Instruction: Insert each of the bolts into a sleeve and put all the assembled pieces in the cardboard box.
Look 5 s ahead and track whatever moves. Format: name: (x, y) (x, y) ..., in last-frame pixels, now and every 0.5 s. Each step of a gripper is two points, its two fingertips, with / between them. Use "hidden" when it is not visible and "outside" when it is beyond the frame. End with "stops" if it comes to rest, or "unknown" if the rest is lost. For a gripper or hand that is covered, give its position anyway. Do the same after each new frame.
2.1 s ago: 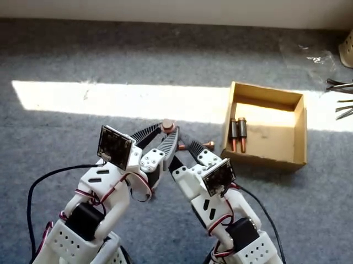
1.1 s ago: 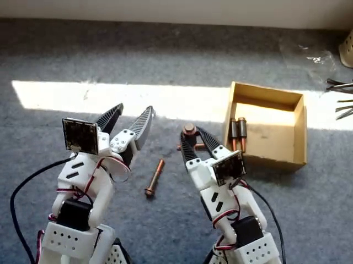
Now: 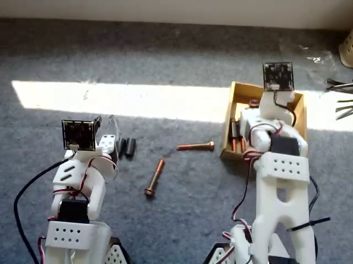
copper bolt: (254, 117) (261, 124) (260, 128) (260, 129) (256, 128) hidden hidden hidden (252, 129) stops
black sleeve: (254, 111) hidden (260, 121) (260, 121) (255, 121) hidden hidden hidden (251, 122) stops
left gripper: (100, 116)/(113, 116) (100, 119)/(104, 119) (100, 119)/(104, 119) (100, 119)/(104, 119) (96, 118)/(100, 118) (79, 119)/(83, 119) (70, 121)/(74, 121) (56, 128)/(60, 127) (42, 135)/(46, 134) (38, 138)/(42, 137) (40, 139)/(44, 137)
right gripper: (248, 111)/(261, 109) (255, 117)/(268, 117) (254, 121)/(267, 121) (254, 121)/(268, 121) (246, 119)/(264, 118) (230, 114)/(248, 110) (206, 122)/(225, 117) (180, 129)/(197, 123) (153, 136)/(170, 129) (140, 135)/(156, 131) (136, 129)/(152, 128)

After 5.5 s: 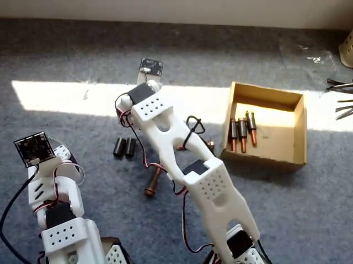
black sleeve: (130, 147) (130, 147) (130, 147) (130, 147) (130, 147) (130, 147) (131, 144) (135, 135) (139, 126) hidden hidden
left gripper: (42, 139)/(46, 138) (42, 139)/(46, 138) (42, 139)/(46, 138) (42, 139)/(46, 138) (42, 139)/(46, 138) (42, 139)/(46, 138) (42, 139)/(47, 138) (44, 138)/(48, 137) (45, 138)/(49, 137) (49, 137)/(53, 136) (51, 137)/(55, 136)
right gripper: (132, 124)/(148, 126) (125, 130)/(142, 132) (120, 137)/(137, 138) (122, 143)/(140, 145) (124, 146)/(139, 147) (125, 146)/(137, 147) (126, 144)/(137, 144) (130, 136)/(141, 134) (133, 128)/(145, 124) (138, 109)/(150, 104) (161, 96)/(174, 91)

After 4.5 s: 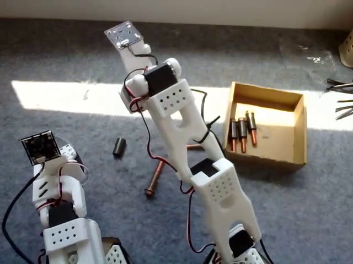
black sleeve: hidden hidden hidden hidden (188, 142) (193, 154) (193, 159) (197, 161) (208, 160) (223, 158) (238, 157)
left gripper: (49, 137)/(53, 136) (51, 137)/(55, 136) (77, 139)/(82, 138) (90, 141)/(95, 141) (98, 143)/(102, 144) (99, 144)/(104, 145) (110, 141)/(115, 143) (128, 137)/(134, 142) (155, 133)/(164, 141) (170, 131)/(178, 142) (182, 130)/(188, 143)
right gripper: (138, 109)/(150, 104) (161, 96)/(174, 91) (175, 110)/(189, 104) (176, 128)/(190, 120) (180, 144)/(193, 136) (185, 155)/(199, 148) (186, 159)/(199, 153) (190, 161)/(204, 155) (201, 159)/(215, 154) (215, 157)/(229, 154) (231, 155)/(245, 153)

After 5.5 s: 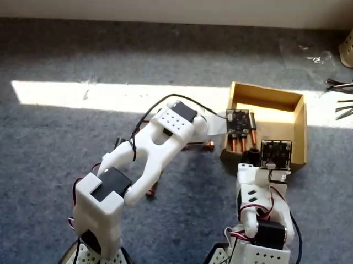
copper bolt: (196, 146) (196, 146) (196, 146) (196, 146) hidden hidden hidden hidden (103, 97) (120, 101) (141, 107)
black sleeve: (253, 156) (256, 156) (256, 156) (256, 156) (256, 156) (256, 156) (239, 156) (206, 154) (172, 152) (166, 149) (167, 146)
left gripper: (194, 129)/(197, 144) (197, 137)/(198, 153) (198, 138)/(199, 153) (199, 140)/(200, 152) (198, 139)/(198, 147) (183, 125)/(184, 132) (150, 103)/(156, 108) (120, 92)/(131, 95) (100, 91)/(113, 93) (113, 94)/(126, 97) (134, 99)/(146, 102)
right gripper: (246, 153)/(260, 152) (249, 153)/(263, 153) (249, 153)/(263, 153) (249, 153)/(263, 153) (249, 153)/(263, 153) (249, 153)/(263, 153) (231, 153)/(245, 151) (198, 153)/(211, 148) (163, 152)/(175, 144) (158, 150)/(170, 141) (160, 148)/(172, 138)

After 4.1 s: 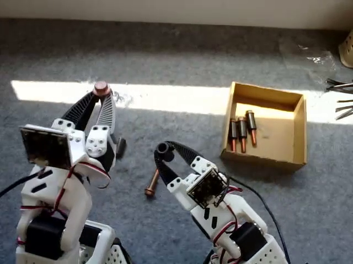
copper bolt: (103, 97) (124, 102) (145, 108) (158, 112) (159, 116) (160, 120) (161, 121) (165, 127) (166, 132) (170, 136) (174, 140)
black sleeve: (165, 152) (167, 149) (168, 146) (168, 144) (169, 144) (169, 145) (169, 145) (170, 145) (170, 145) (172, 144) (175, 143)
left gripper: (97, 90)/(109, 92) (117, 95)/(130, 98) (138, 100)/(150, 103) (151, 104)/(163, 108) (153, 108)/(165, 111) (154, 112)/(167, 115) (155, 114)/(168, 117) (158, 119)/(171, 123) (160, 124)/(173, 127) (146, 116)/(166, 120) (132, 109)/(159, 113)
right gripper: (157, 152)/(168, 143) (159, 150)/(170, 140) (161, 148)/(172, 138) (162, 146)/(173, 136) (162, 146)/(173, 136) (163, 146)/(173, 136) (163, 146)/(173, 136) (163, 146)/(174, 137) (163, 146)/(175, 139) (165, 143)/(178, 136) (167, 140)/(180, 133)

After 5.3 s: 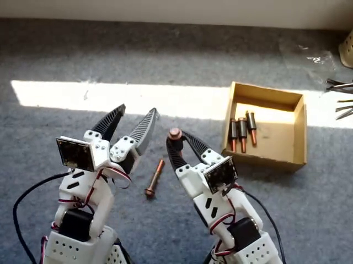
copper bolt: (176, 142) (211, 144) (240, 127) (248, 126) (255, 126) (263, 125) stops
black sleeve: (176, 142) (211, 143) (240, 124) hidden hidden hidden (264, 119) stops
left gripper: (124, 104)/(155, 108) (122, 111)/(152, 113) (123, 119)/(127, 119) (123, 121)/(127, 121) (123, 124)/(127, 124) (124, 126)/(127, 126) (124, 126)/(127, 126) (113, 123)/(116, 123) (82, 124)/(86, 124) (58, 128)/(62, 127) (50, 136)/(54, 135)
right gripper: (168, 138)/(182, 131) (203, 139)/(217, 135) (232, 120)/(247, 119) (240, 120)/(254, 119) (249, 119)/(262, 119) (257, 118)/(270, 119) (256, 116)/(274, 116) (236, 99)/(254, 95) (203, 95)/(222, 89) (164, 103)/(182, 95) (140, 116)/(159, 107)

